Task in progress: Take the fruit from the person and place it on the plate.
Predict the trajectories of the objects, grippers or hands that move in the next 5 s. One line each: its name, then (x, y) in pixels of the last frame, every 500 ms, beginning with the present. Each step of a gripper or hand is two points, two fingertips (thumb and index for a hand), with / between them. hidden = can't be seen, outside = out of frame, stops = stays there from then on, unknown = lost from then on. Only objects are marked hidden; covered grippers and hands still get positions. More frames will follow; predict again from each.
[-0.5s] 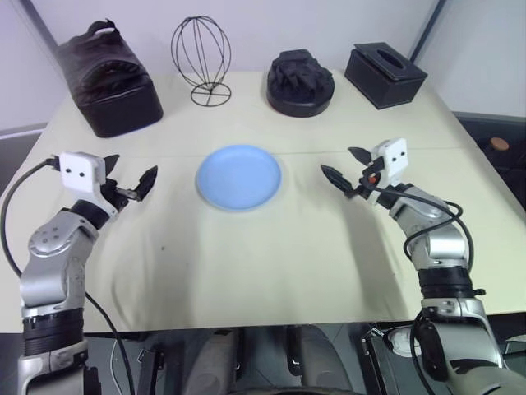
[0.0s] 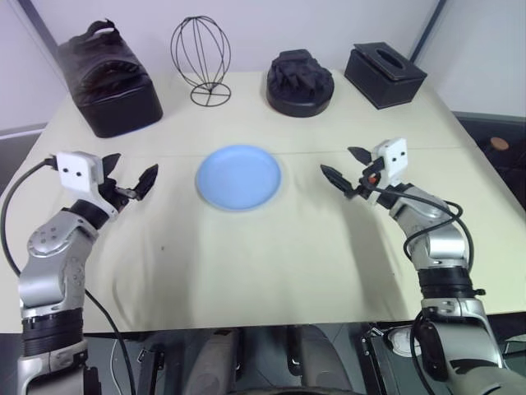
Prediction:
orange fruit: hidden hidden (478, 121) (343, 87) (338, 109) (336, 109) (334, 108) (338, 112) (318, 125) (262, 152) (250, 166)
left gripper: (121, 153)/(158, 164) (122, 153)/(158, 164) (122, 153)/(158, 164) (128, 152)/(163, 164) (150, 146)/(182, 163) (214, 134)/(233, 166) (222, 148)/(239, 179) (220, 155)/(239, 185) (211, 164)/(231, 193) (191, 183)/(211, 209) (182, 181)/(207, 206)
right gripper: (321, 165)/(348, 147) (321, 165)/(348, 147) (321, 165)/(348, 147) (321, 165)/(348, 148) (321, 165)/(348, 149) (322, 152)/(353, 132) (318, 136)/(347, 120) (317, 113)/(350, 101) (294, 116)/(327, 105) (239, 147)/(265, 133) (225, 158)/(250, 142)
person's hand: outside outside (497, 116)/(453, 123) (348, 65)/(313, 84) (343, 88)/(307, 108) (341, 88)/(305, 109) (339, 86)/(303, 108) (344, 91)/(304, 111) (395, 112)/(367, 128) (516, 161)/(521, 167) outside

